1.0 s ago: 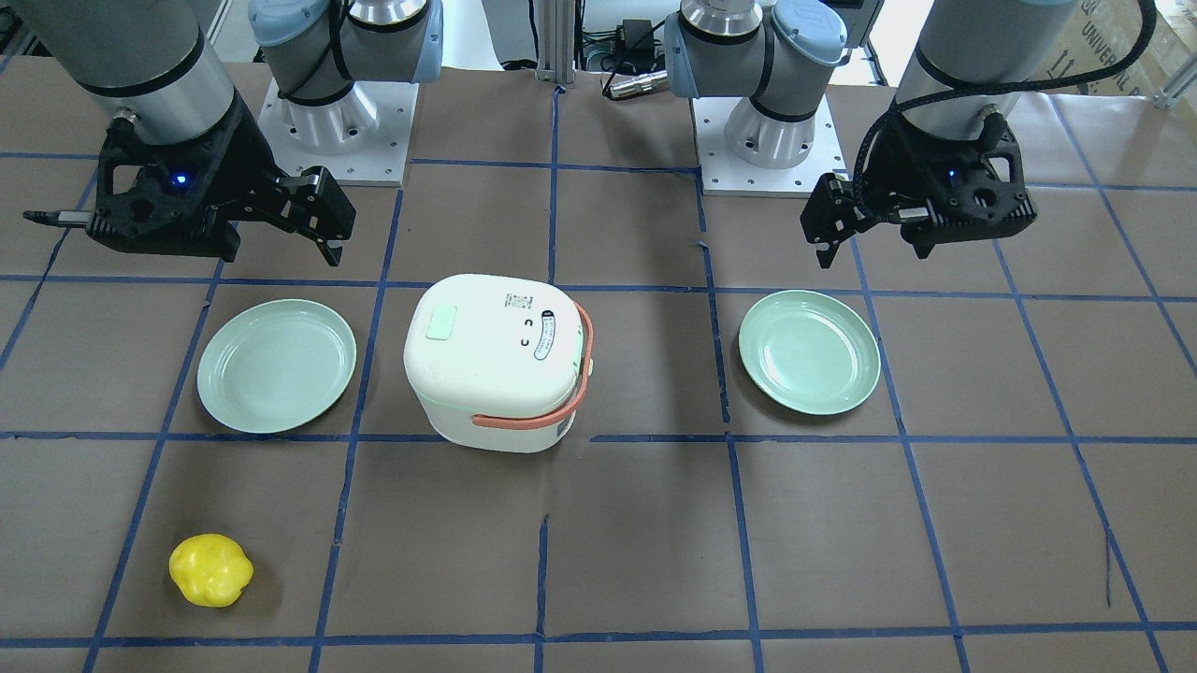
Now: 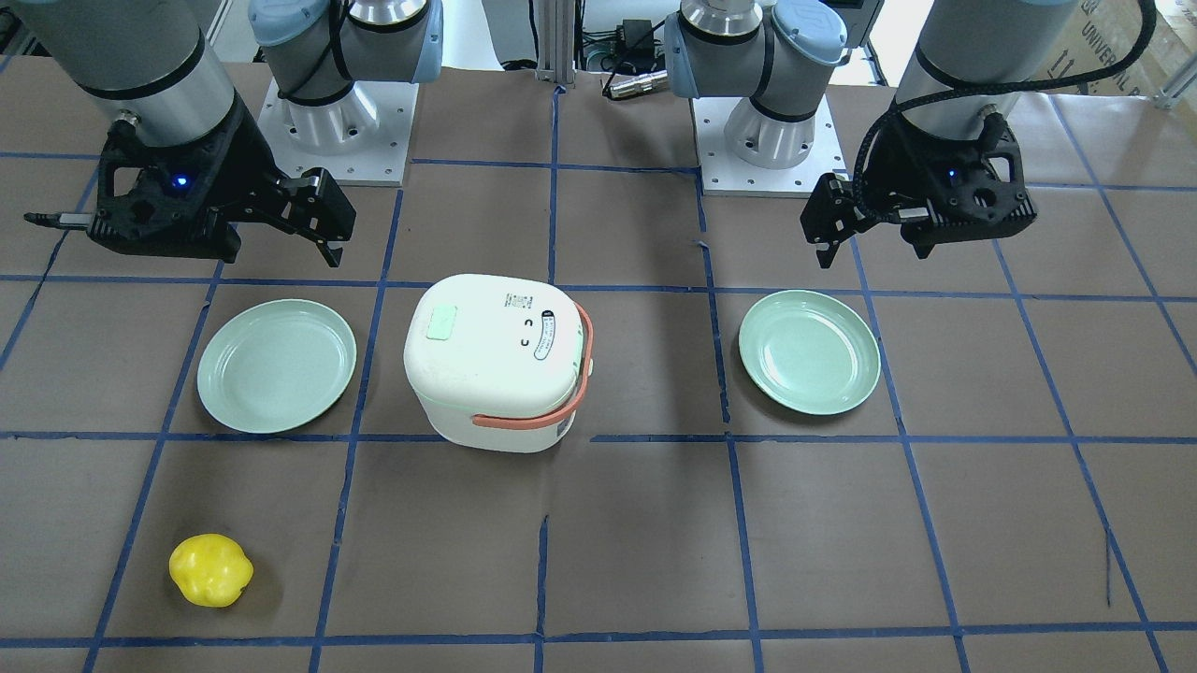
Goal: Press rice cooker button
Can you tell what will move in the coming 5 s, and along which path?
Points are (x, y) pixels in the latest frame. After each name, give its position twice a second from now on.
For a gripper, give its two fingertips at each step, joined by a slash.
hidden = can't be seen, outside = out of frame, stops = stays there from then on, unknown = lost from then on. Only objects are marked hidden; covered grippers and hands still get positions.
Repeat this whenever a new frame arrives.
robot's right gripper: (333, 260)/(238, 255) (333, 259)/(237, 254) (334, 263)/(238, 258) (347, 263)/(307, 261) (407, 277)/(407, 277) (429, 301)/(429, 301) (438, 313)/(437, 313) (440, 318)/(439, 318) stops

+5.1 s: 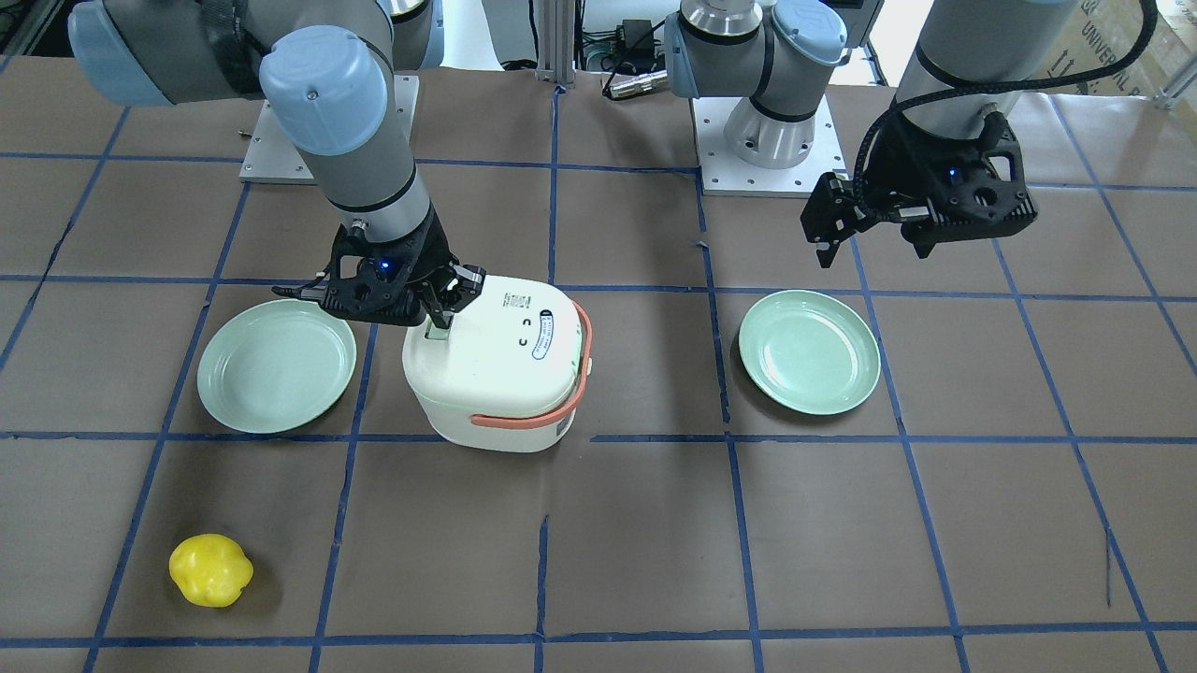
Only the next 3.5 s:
robot's right gripper: (445, 323)/(444, 323) (446, 318)/(440, 318) (406, 296)/(381, 293) (316, 280)/(276, 277) (317, 249)/(220, 240) stops

